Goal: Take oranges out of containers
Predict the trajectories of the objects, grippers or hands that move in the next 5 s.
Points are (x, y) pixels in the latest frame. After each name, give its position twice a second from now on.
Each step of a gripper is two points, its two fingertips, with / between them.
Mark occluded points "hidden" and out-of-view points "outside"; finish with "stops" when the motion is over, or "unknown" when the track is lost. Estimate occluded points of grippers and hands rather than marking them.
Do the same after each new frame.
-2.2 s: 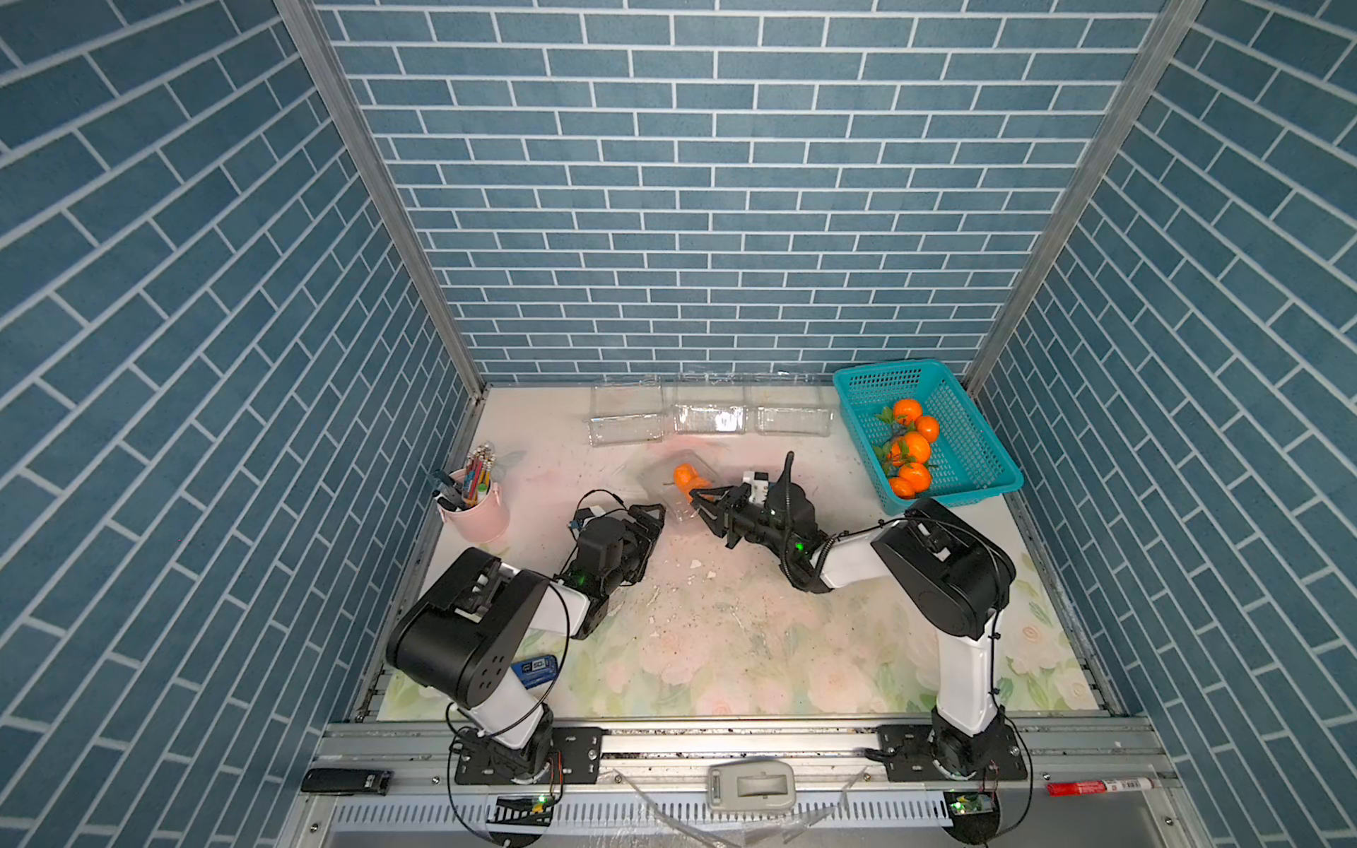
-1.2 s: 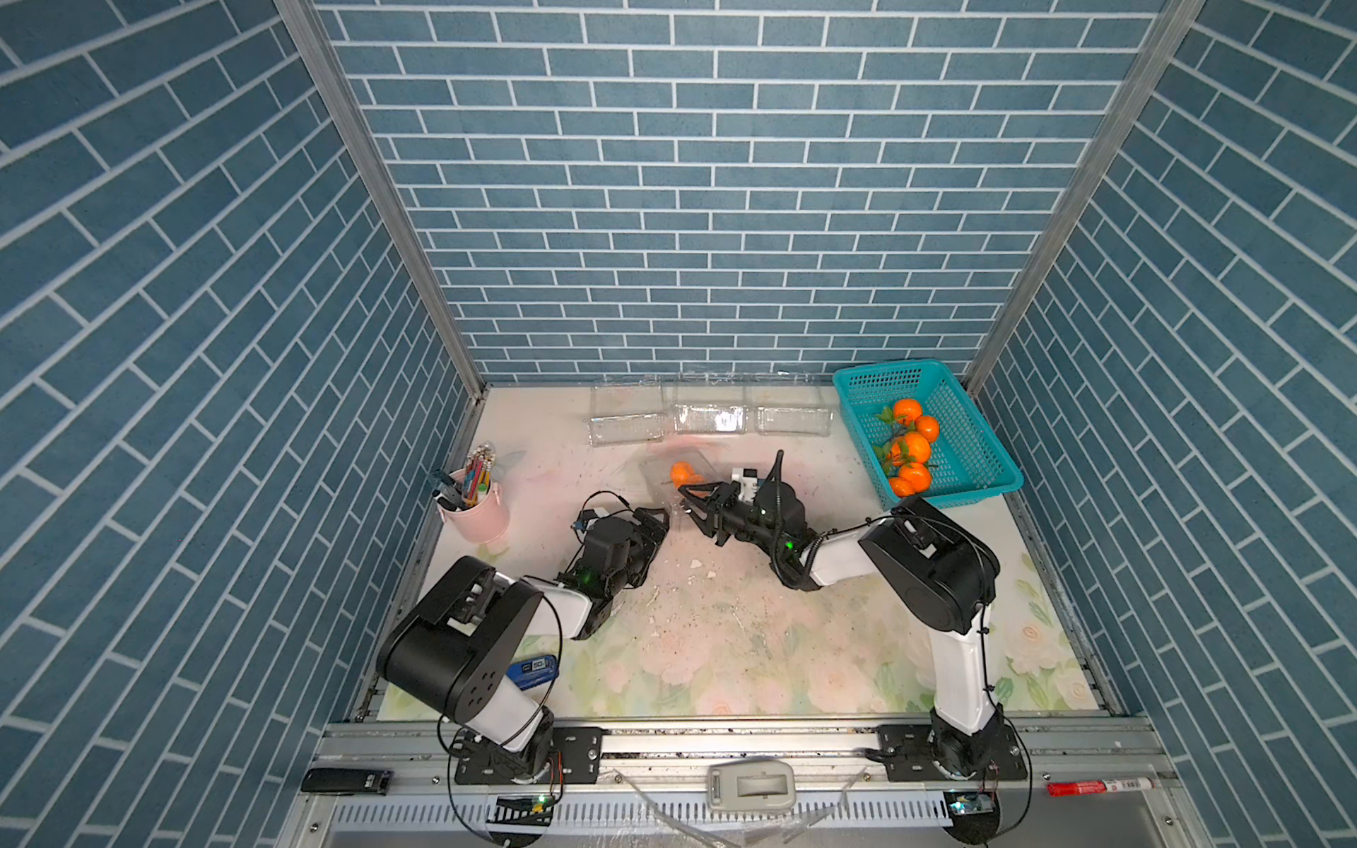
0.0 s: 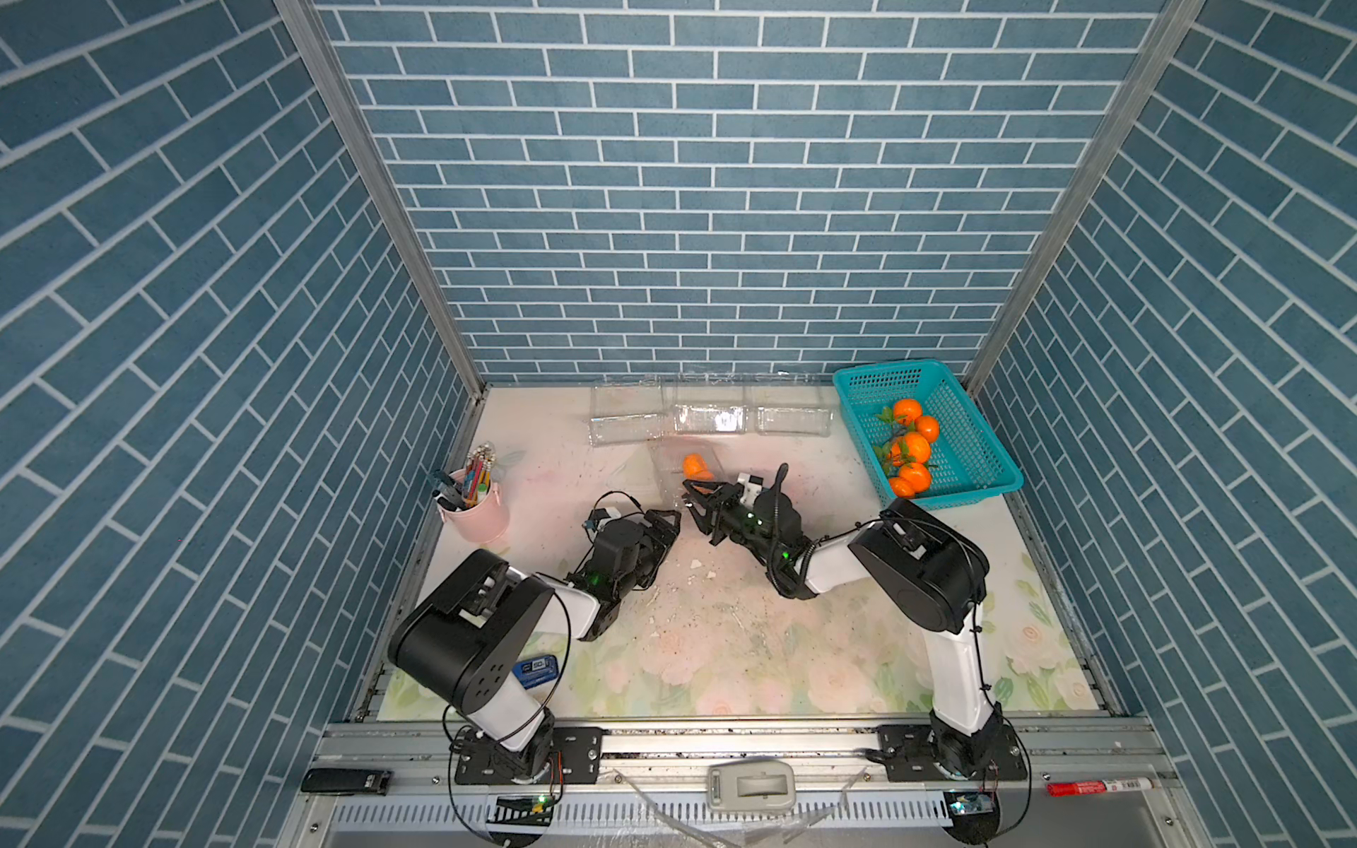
robot's left gripper: (661, 551)/(680, 517) (648, 562)/(668, 526) (636, 568)/(658, 530) (642, 564)/(661, 528) (651, 560)/(667, 525) (660, 554)/(671, 521) (661, 556)/(669, 522) (661, 556)/(669, 523) (661, 556)/(669, 523) (661, 550)/(667, 518) (660, 539)/(666, 509)
robot's right gripper: (684, 483)/(682, 495) (687, 504)/(687, 513) (699, 512)/(701, 520) (699, 510)/(701, 518) (699, 501)/(700, 509) (699, 498)/(699, 506) (699, 500)/(700, 508) (700, 506)/(701, 513) (695, 511)/(696, 518) (691, 507)/(691, 514) (687, 498)/(687, 505)

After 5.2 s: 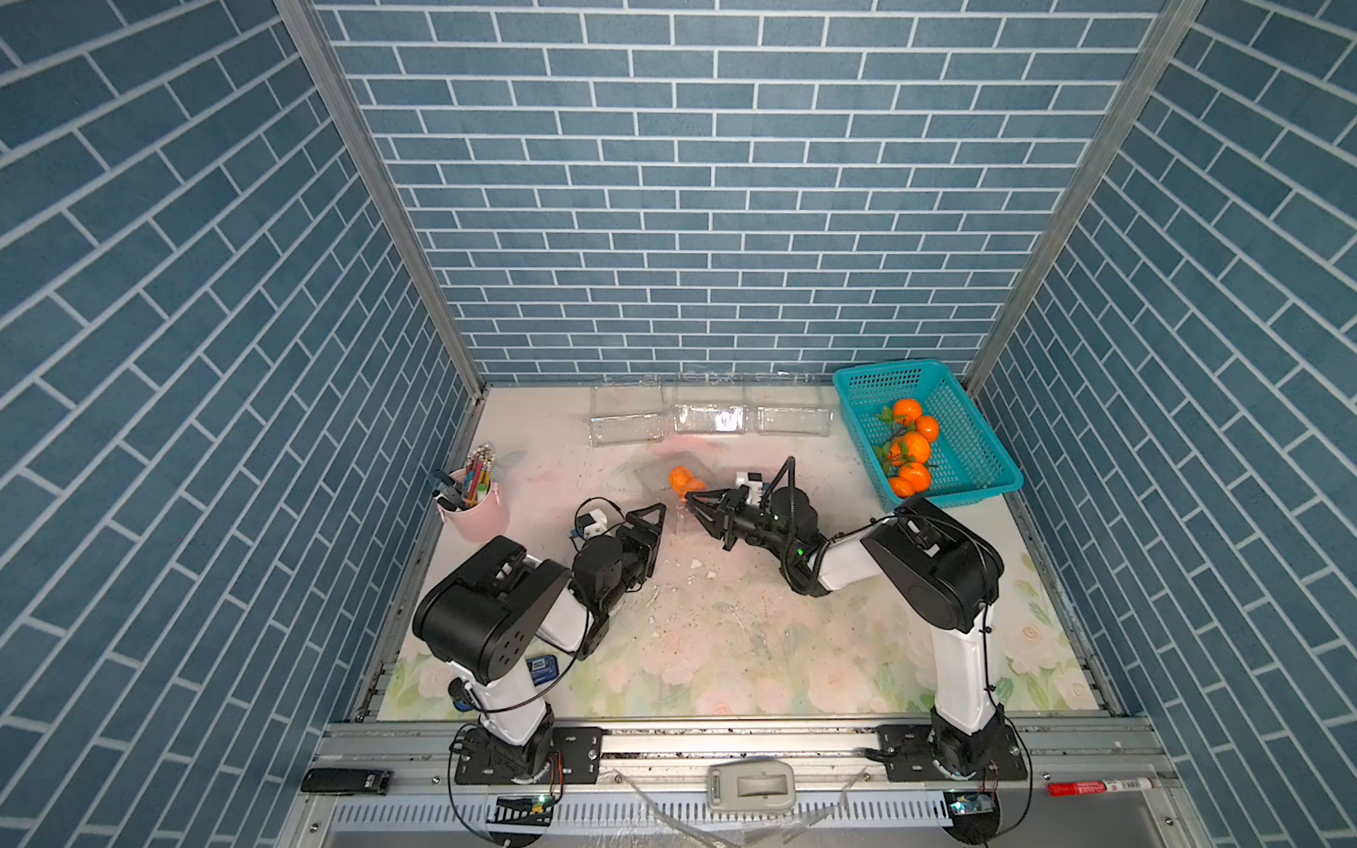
clear plastic clamshell container: (681, 490) (676, 490) (672, 491) (669, 490) (672, 483) (675, 486) (687, 495) (687, 491) (695, 481) (705, 472) (713, 464)
orange with stem: (681, 479) (675, 480) (669, 481) (664, 480) (666, 475) (668, 477) (676, 483) (676, 482) (687, 473) (699, 463) (707, 453)
orange: (693, 490) (687, 490) (681, 491) (678, 490) (683, 484) (688, 487) (699, 491) (696, 488) (705, 478) (715, 469) (722, 463)
robot's left gripper: (659, 537)/(666, 508) (664, 541)/(671, 512) (674, 548)/(683, 520) (666, 563)/(675, 533) (666, 562)/(674, 533) (656, 560)/(663, 529) (620, 527)/(631, 491) (638, 495)/(656, 461) (657, 490)/(676, 459) (681, 491)/(697, 459) (669, 513)/(684, 481)
robot's right gripper: (686, 496)/(685, 503) (682, 495)/(682, 505) (669, 500)/(669, 510) (674, 498)/(673, 507) (685, 488)/(684, 501) (688, 494)/(688, 505) (712, 510)/(715, 519) (699, 499)/(707, 512) (702, 483)/(712, 498) (702, 472)/(707, 483) (710, 467)/(712, 475)

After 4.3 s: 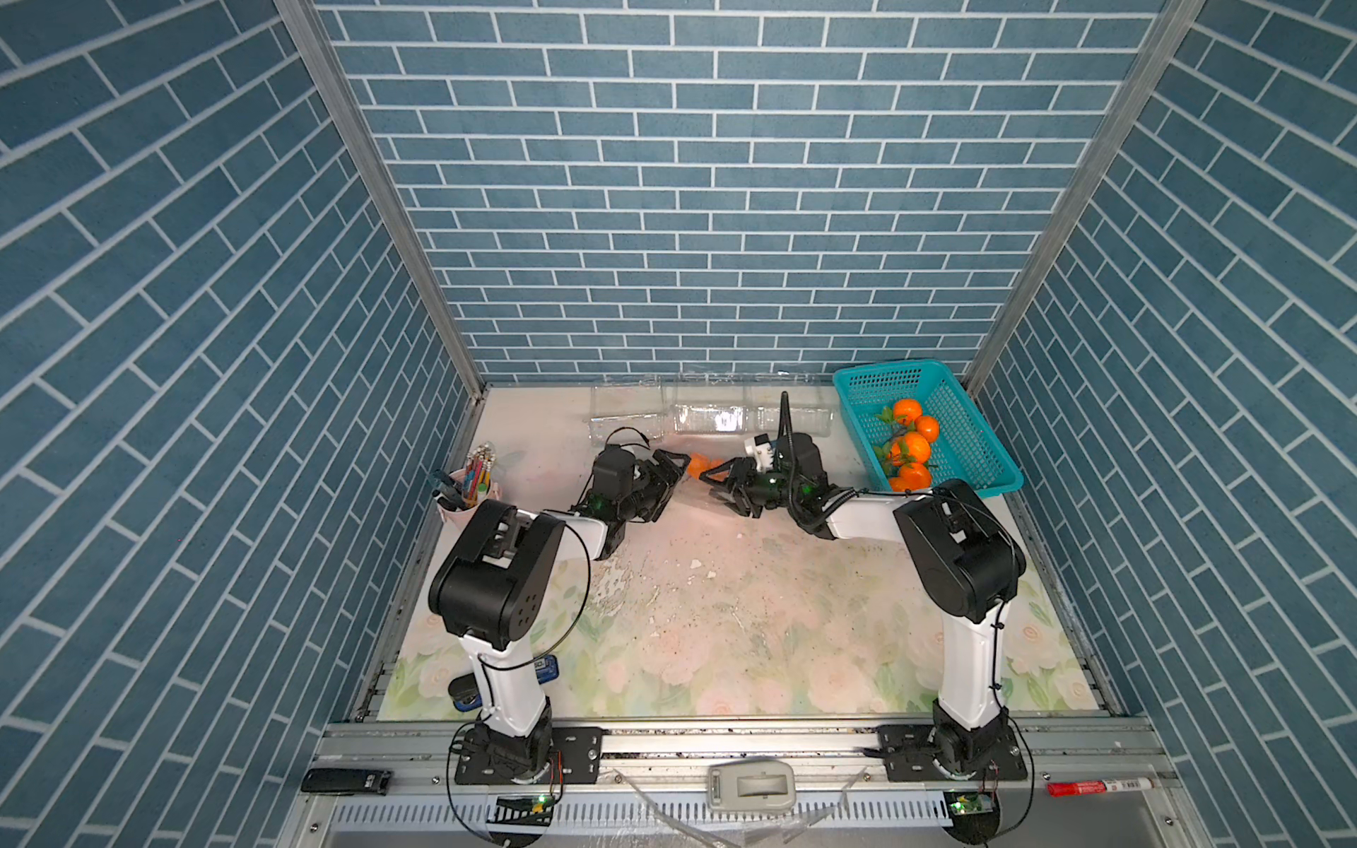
orange with stem: (695, 466) (703, 457) (709, 452) (709, 453) (711, 454) (712, 454) (702, 462) (700, 464) (695, 473) (696, 486) (697, 500)
orange: (712, 471) (719, 465) (723, 462) hidden hidden hidden (717, 475) (717, 479) (719, 483) (729, 491) (740, 499)
robot's left gripper: (672, 490)/(689, 459) (671, 507)/(686, 474) (673, 515)/(688, 484) (675, 503)/(689, 473) (676, 503)/(690, 474) (680, 497)/(694, 468) (681, 501)/(693, 476) (677, 511)/(689, 486) (680, 528)/(693, 502) (688, 542)/(704, 514) (664, 511)/(689, 473)
robot's right gripper: (700, 477)/(708, 491) (708, 469)/(711, 478) (711, 466)/(713, 474) (712, 468)/(713, 475) (710, 467)/(712, 475) (709, 466)/(710, 474) (709, 458)/(709, 466) (712, 458)/(712, 469) (729, 463)/(730, 482) (764, 442)/(774, 472) (782, 483)/(808, 497)

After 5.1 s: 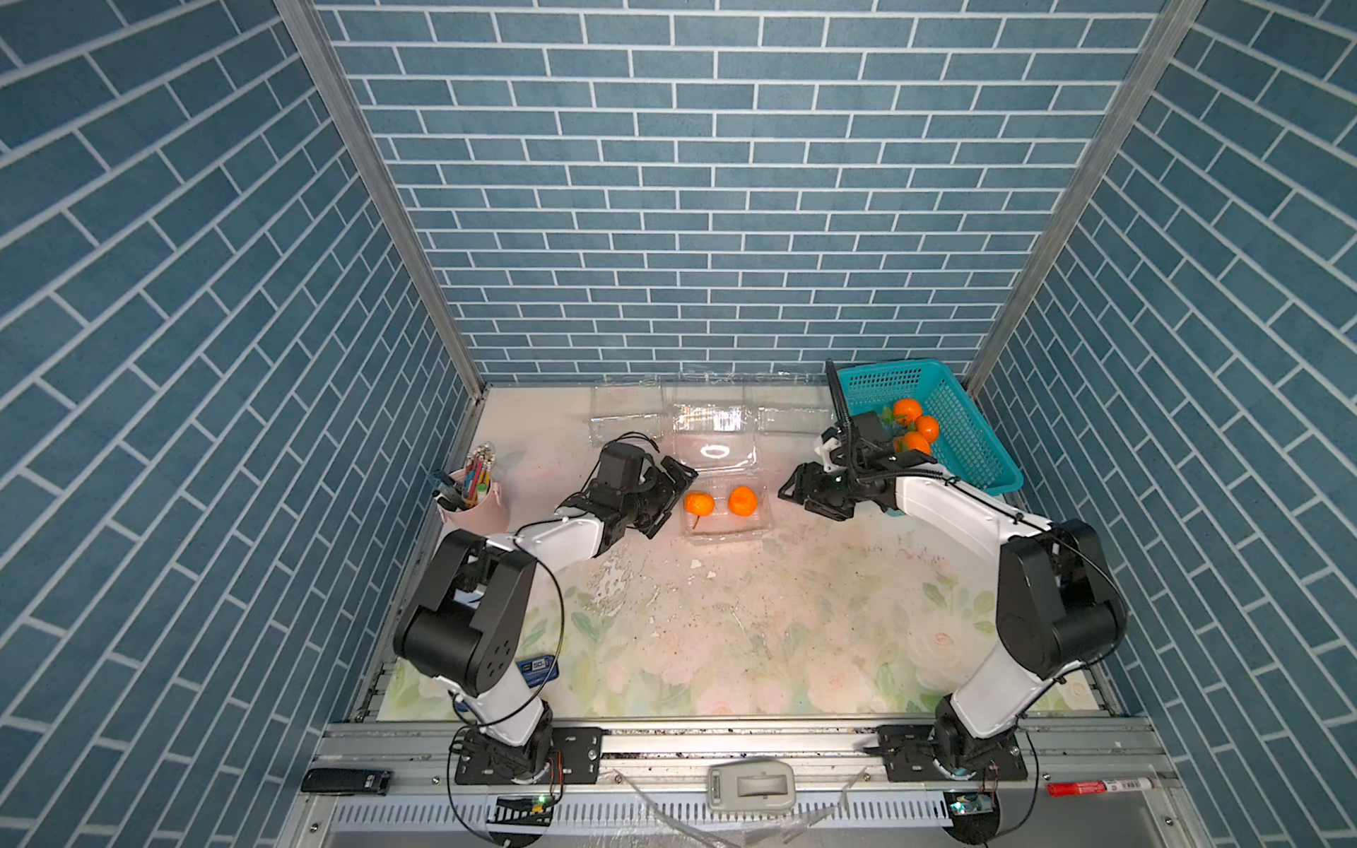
orange: (742, 500) (737, 502) (734, 503) (734, 505) (734, 505) (734, 506) (734, 507) (734, 507) hidden hidden (901, 459)
robot's left gripper: (670, 510)/(696, 473) (684, 514)/(710, 479) (668, 522)/(693, 485) (650, 517)/(680, 483) (652, 504)/(685, 476) (660, 514)/(693, 486) (664, 515)/(696, 487) (663, 517)/(695, 489) (670, 501)/(705, 476) (749, 466)/(791, 450) (792, 485)/(835, 471)
robot's right gripper: (781, 495)/(805, 506) (752, 512)/(769, 515) (744, 508)/(765, 512) (745, 470)/(779, 474) (718, 488)/(745, 488) (719, 506)/(749, 501) (719, 510)/(751, 503) (721, 513)/(745, 507) (723, 470)/(748, 466) (845, 417)/(870, 425) (897, 453)/(923, 466)

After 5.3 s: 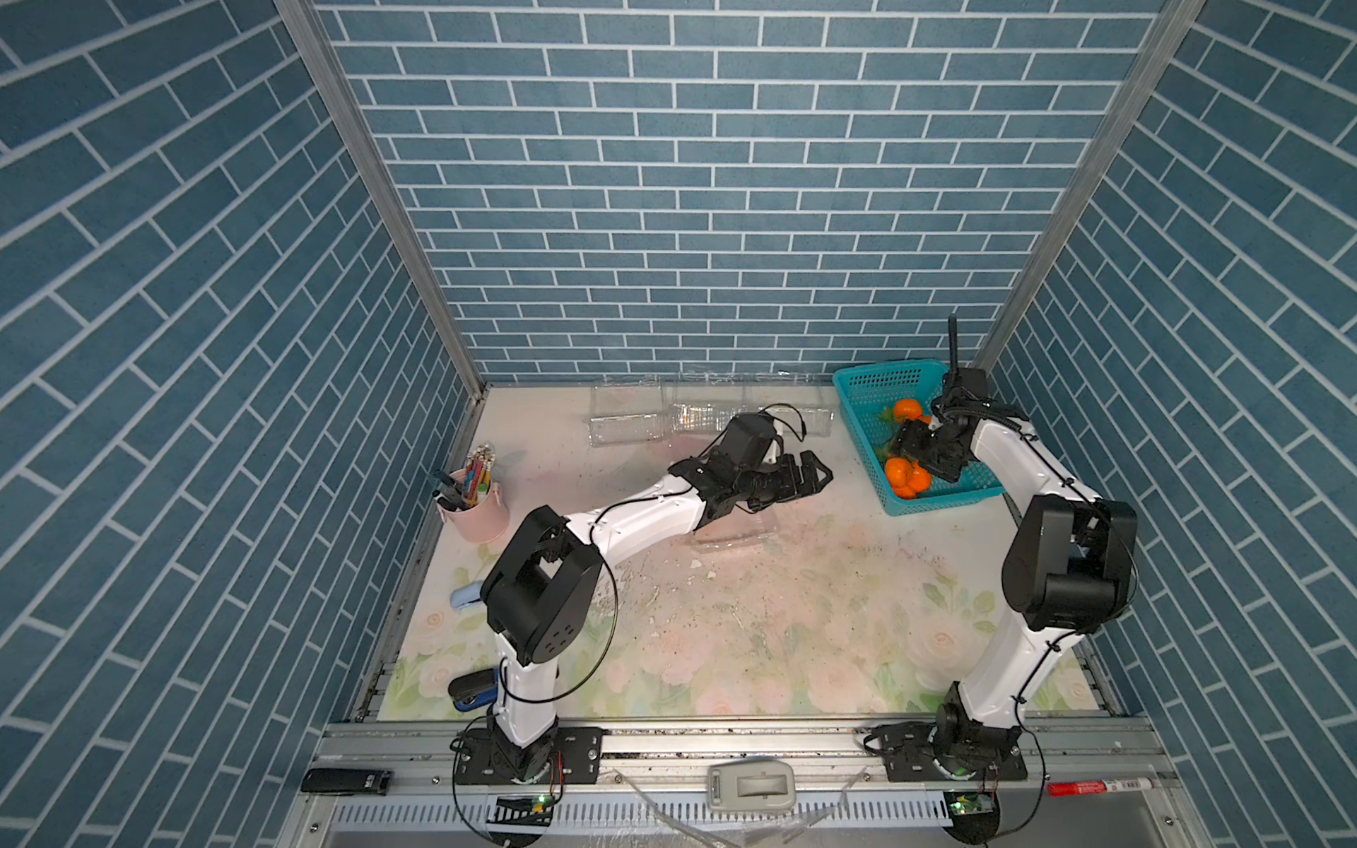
orange with stem: hidden (700, 511) (700, 511) (700, 511) (701, 512) (702, 511) (702, 505) (723, 460) (850, 432) (897, 438) (926, 448)
robot's left gripper: (788, 488)/(830, 475) (726, 472)/(766, 453) (656, 506)/(692, 481) (657, 527)/(687, 497) (661, 533)/(688, 501) (662, 537)/(689, 504) (663, 530)/(691, 498) (662, 509)/(693, 479) (720, 462)/(760, 445) (768, 475)/(810, 461) (768, 489)/(809, 473)
robot's right gripper: (892, 451)/(927, 469) (833, 420)/(873, 433) (738, 452)/(777, 458) (706, 495)/(741, 499) (689, 502)/(722, 507) (689, 508)/(712, 512) (688, 502)/(711, 507) (710, 464)/(732, 470) (831, 412)/(853, 424) (885, 432)/(905, 448) (915, 438)/(933, 456)

